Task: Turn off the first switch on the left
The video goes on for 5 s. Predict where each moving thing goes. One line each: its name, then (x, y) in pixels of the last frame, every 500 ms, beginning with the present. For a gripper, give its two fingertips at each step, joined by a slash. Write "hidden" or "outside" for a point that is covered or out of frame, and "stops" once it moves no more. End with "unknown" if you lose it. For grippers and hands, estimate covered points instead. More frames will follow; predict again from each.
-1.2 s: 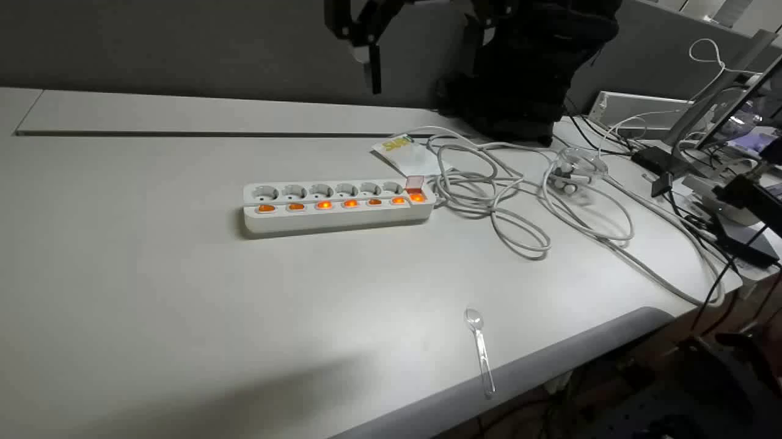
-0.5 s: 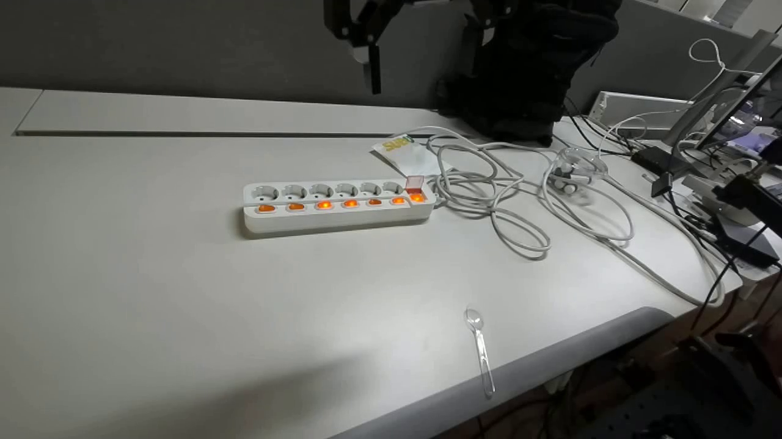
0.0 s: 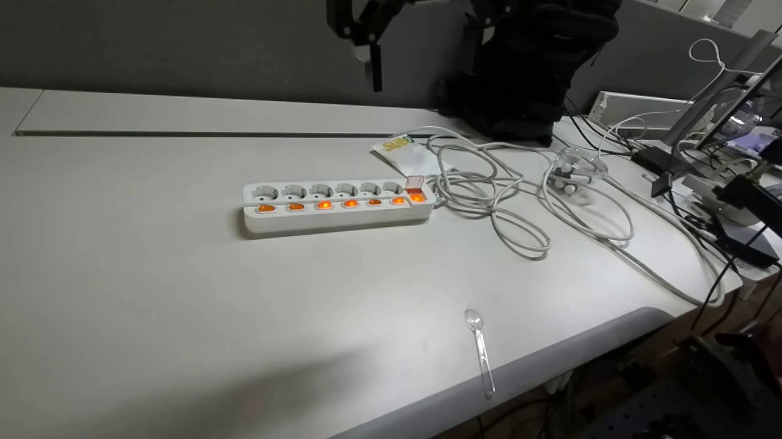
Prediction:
gripper: (462, 67)/(377, 82) (420, 86)/(360, 95) (332, 127)/(311, 130) (271, 164)/(271, 164) (270, 167)/(270, 167) (258, 186)/(257, 187) (255, 202)/(255, 202) (253, 209)/(252, 209) (253, 210)/(252, 210) (253, 209)/(252, 209) (249, 203)/(248, 203)

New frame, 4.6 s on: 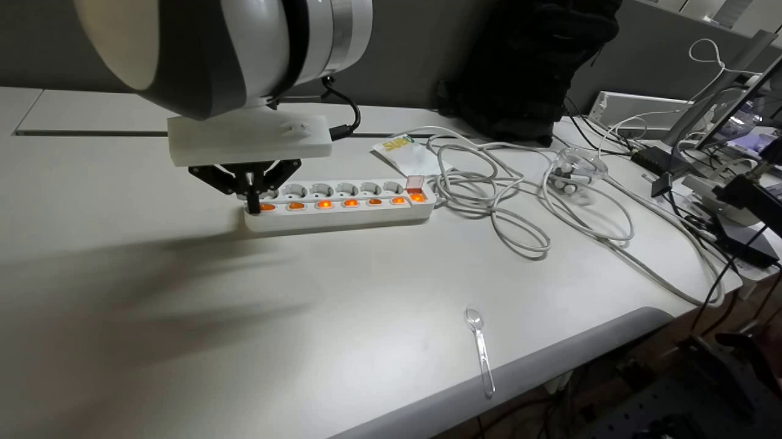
gripper: (253, 209)/(252, 209) (247, 199)/(247, 199) (257, 190)/(256, 190) (265, 200)/(265, 200) (268, 212)/(268, 212) (267, 211)/(267, 211) (265, 206)/(264, 206) (264, 204)/(264, 204) (260, 202)/(260, 202) stops

